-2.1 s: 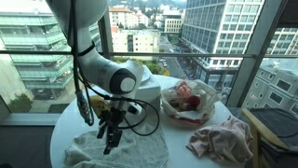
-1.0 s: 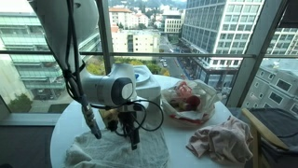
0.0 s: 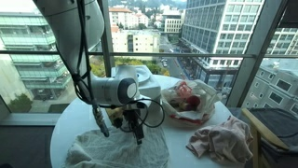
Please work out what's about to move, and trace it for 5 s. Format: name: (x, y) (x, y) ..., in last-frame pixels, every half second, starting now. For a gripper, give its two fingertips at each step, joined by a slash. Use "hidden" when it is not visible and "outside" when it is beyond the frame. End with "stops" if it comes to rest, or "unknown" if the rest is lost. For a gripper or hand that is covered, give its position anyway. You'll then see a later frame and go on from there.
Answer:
gripper: (139, 143)/(132, 133) (138, 132)/(131, 123) (136, 132)/(130, 122) (137, 141)/(131, 129) (144, 149)/(137, 136) (146, 144)/(140, 132) (148, 137)/(141, 125) (138, 140)/(132, 128) (120, 151)/(115, 136) (110, 159)/(105, 143) (109, 166)/(104, 151)

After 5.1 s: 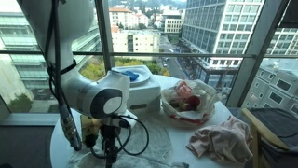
gripper: (108, 166)/(104, 152) (107, 164)/(105, 156) (106, 162)/(100, 147) (104, 165)/(98, 150) (110, 164)/(105, 151) (110, 166)/(105, 153) outside/(101, 158) outside/(103, 158) (108, 166)/(104, 156) stops

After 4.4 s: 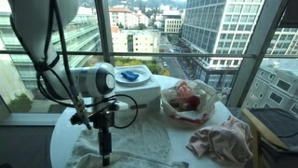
gripper: (107, 165)/(104, 155) (106, 166)/(102, 156) (107, 160)/(103, 151) (107, 165)/(103, 155) (106, 166)/(102, 158) (105, 166)/(102, 157) (106, 166)/(103, 156) (105, 165)/(102, 155) (105, 166)/(103, 161) (104, 164)/(104, 164) (103, 165)/(103, 165)

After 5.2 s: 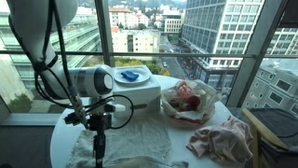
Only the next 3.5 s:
gripper: outside outside outside outside (119, 165)/(120, 151) (116, 150)/(116, 134) (109, 134)/(109, 118) (106, 131)/(107, 116)

